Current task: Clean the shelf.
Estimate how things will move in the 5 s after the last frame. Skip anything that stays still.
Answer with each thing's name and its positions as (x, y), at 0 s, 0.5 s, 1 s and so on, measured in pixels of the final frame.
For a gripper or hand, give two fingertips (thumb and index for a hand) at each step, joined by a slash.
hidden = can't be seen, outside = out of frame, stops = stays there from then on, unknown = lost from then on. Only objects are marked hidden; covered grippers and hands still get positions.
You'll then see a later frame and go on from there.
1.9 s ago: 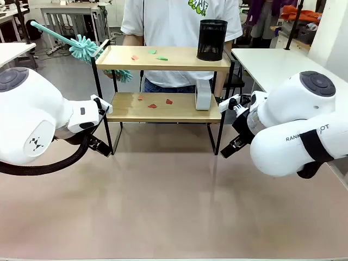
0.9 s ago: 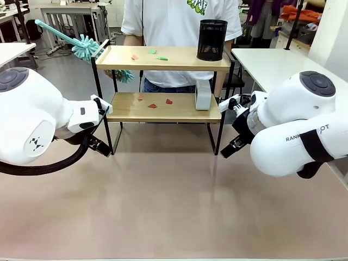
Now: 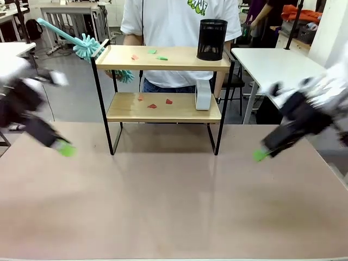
teal microfiber duster: (87, 51) (81, 53) (75, 56) (53, 66) (47, 72) (48, 74) (47, 72) (45, 69) (46, 68) stops
hand on the left: (108, 61)/(107, 73) (103, 61)/(104, 73) (98, 60)/(101, 73) (78, 56)/(80, 69) (69, 56)/(73, 70) (70, 57)/(74, 72) (69, 56)/(73, 70) (68, 54)/(72, 68) stops
robot's left gripper: (62, 158)/(62, 150) outside outside outside outside outside outside outside outside outside outside
robot's right gripper: (271, 164)/(255, 163) outside outside outside outside stops

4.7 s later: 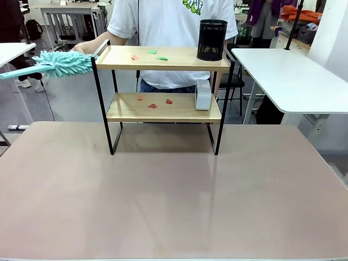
teal microfiber duster: (49, 67) (47, 65) (45, 64) (44, 64) (44, 64) (43, 64) (42, 63) (42, 64) (19, 52) (12, 71) (4, 91)
hand on the left: (70, 52)/(74, 66) (69, 51)/(73, 65) (68, 50)/(72, 65) (68, 50)/(72, 65) (67, 50)/(72, 65) (67, 49)/(72, 65) (66, 47)/(71, 64) (65, 41)/(66, 64) (76, 83)/(83, 94) (94, 90)/(96, 99) (111, 97)/(110, 105)
robot's left gripper: outside outside/(2, 90) (24, 63)/(30, 94) (23, 63)/(28, 95) (25, 63)/(31, 92) (30, 67)/(34, 85) (32, 75)/(33, 80) (32, 76)/(33, 80) outside outside outside

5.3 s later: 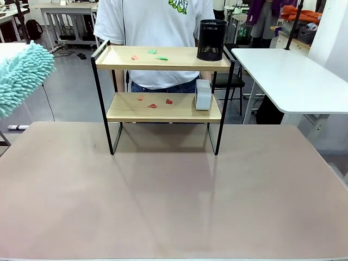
teal microfiber duster: (0, 102) (0, 102) (0, 102) (1, 89) (3, 56) (11, 31) (36, 34) (66, 40) (84, 35) (93, 33) (100, 46)
black mesh pen holder: (212, 40) (205, 25) (199, 11) (189, 1) (174, 1) (162, 0) (164, 0) (173, 0) (181, 0) stops
hand on the left: (122, 101)/(117, 108) (129, 101)/(125, 108) (136, 101)/(132, 109) (138, 101)/(134, 109) (131, 101)/(127, 109) (125, 101)/(122, 109) (128, 101)/(124, 109) (136, 101)/(133, 109) (143, 101)/(139, 109) stops
hand on the right: (201, 101)/(204, 108) (201, 62)/(201, 67) (200, 24)/(198, 25) (193, 1)/(189, 1) (175, 1)/(170, 2) (161, 0)/(157, 4) (164, 0)/(161, 4) (174, 0)/(171, 5) (181, 0)/(178, 5) stops
robot's left gripper: outside outside outside outside outside (1, 72)/(0, 74) (6, 73)/(5, 75) (42, 78)/(40, 79) (70, 51)/(67, 52) (81, 63)/(78, 64) (88, 71)/(84, 71)

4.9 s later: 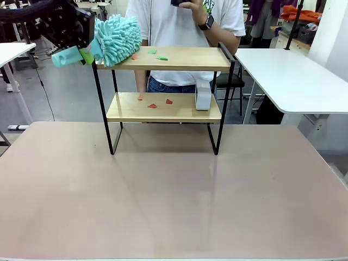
teal microfiber duster: (99, 45) (103, 48) (113, 49) (129, 50) (133, 58) (135, 57) (96, 64) (47, 73) (11, 83) (21, 91) (20, 89)
black mesh pen holder: (182, 0) (181, 0) (181, 0) (180, 0) (180, 0) (180, 0) (186, 12) (192, 27) (198, 39) stops
orange paper scrap: (135, 57) (140, 58) (152, 62) (172, 111) (168, 160) (166, 166) stops
small green paper scrap: (152, 52) (154, 52) (165, 54) (194, 63) (193, 104) (192, 114) stops
long green paper scrap: (162, 58) (162, 58) (169, 59) (187, 70) (209, 172) (214, 197) stops
hand on the right: (183, 0)/(179, 5) (182, 0)/(178, 5) (181, 0)/(178, 6) (180, 0)/(177, 6) (179, 0)/(176, 7) (180, 0)/(176, 7) (181, 9)/(188, 13) (182, 19)/(202, 20) (185, 25)/(212, 22) (196, 32)/(212, 29) (194, 79)/(210, 76)
robot's left gripper: (87, 70)/(84, 71) (89, 76)/(86, 76) (95, 72)/(92, 72) (100, 71)/(98, 71) (85, 73)/(86, 73) (86, 73)/(87, 72) (33, 48)/(34, 49) outside (3, 115)/(3, 118) stops

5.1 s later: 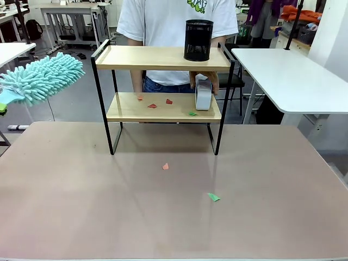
teal microfiber duster: (20, 89) (20, 89) (18, 88) (16, 87) (8, 100) (16, 148) (40, 166) (66, 152) (88, 138) (93, 126) (100, 114)
white rectangular holder: (203, 95) hidden hidden (165, 2) (171, 1) (188, 0) (192, 0) (183, 0) (177, 0) (185, 0) (190, 0)
hand on the left: (141, 101)/(138, 109) (139, 101)/(136, 109) (134, 101)/(131, 109) (129, 101)/(126, 109) (130, 101)/(127, 109) (144, 101)/(141, 109) (148, 101)/(145, 109) (142, 101)/(138, 109) (138, 101)/(134, 109) (144, 101)/(140, 109) (148, 101)/(144, 109)
hand on the right: (192, 87)/(210, 82) (191, 71)/(204, 64) (181, 41)/(189, 38) (170, 12)/(173, 12) (171, 0)/(177, 1) (188, 0)/(197, 0) (191, 0)/(200, 0) (182, 0)/(191, 0) (177, 0)/(185, 0) (184, 0)/(194, 0) (189, 0)/(198, 0)
robot's left gripper: (4, 116)/(4, 119) (4, 116)/(4, 119) (4, 116)/(4, 119) (4, 116)/(4, 119) outside outside (21, 198)/(21, 198) (18, 196)/(19, 196) (56, 164)/(56, 164) (66, 151)/(64, 153) (90, 140)/(87, 142)

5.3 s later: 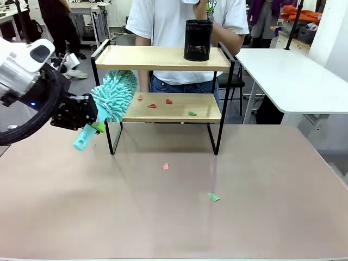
teal microfiber duster: (107, 108) (116, 115) (121, 113) (131, 116) (146, 129) (149, 150) (139, 151) (90, 130) (7, 90) (3, 78) (0, 68)
small green paper scrap: (192, 114) (192, 114) (192, 114) (192, 114) (195, 125) (207, 171) (204, 173) stops
orange paper scrap: (140, 98) (142, 98) (144, 95) (158, 98) (190, 119) (209, 168) stops
red paper scrap: (152, 106) (152, 106) (153, 106) (160, 108) (188, 125) (204, 165) stops
red paper scrap: (169, 102) (169, 102) (169, 102) (173, 103) (194, 119) (215, 162) stops
hand on the right: (189, 0)/(198, 0) (190, 0)/(200, 0) (189, 0)/(199, 0) (189, 0)/(199, 0) (189, 0)/(199, 0) (189, 0)/(199, 0) (189, 0)/(198, 0) (189, 0)/(198, 0) (188, 7)/(198, 7) (187, 43)/(196, 43) (186, 72)/(195, 71)
robot's left gripper: (99, 134)/(96, 136) (109, 145)/(106, 146) (114, 138)/(111, 139) (122, 143)/(119, 144) (132, 154)/(129, 154) (109, 175)/(108, 174) (103, 171)/(102, 170) (39, 154)/(40, 155) outside outside outside

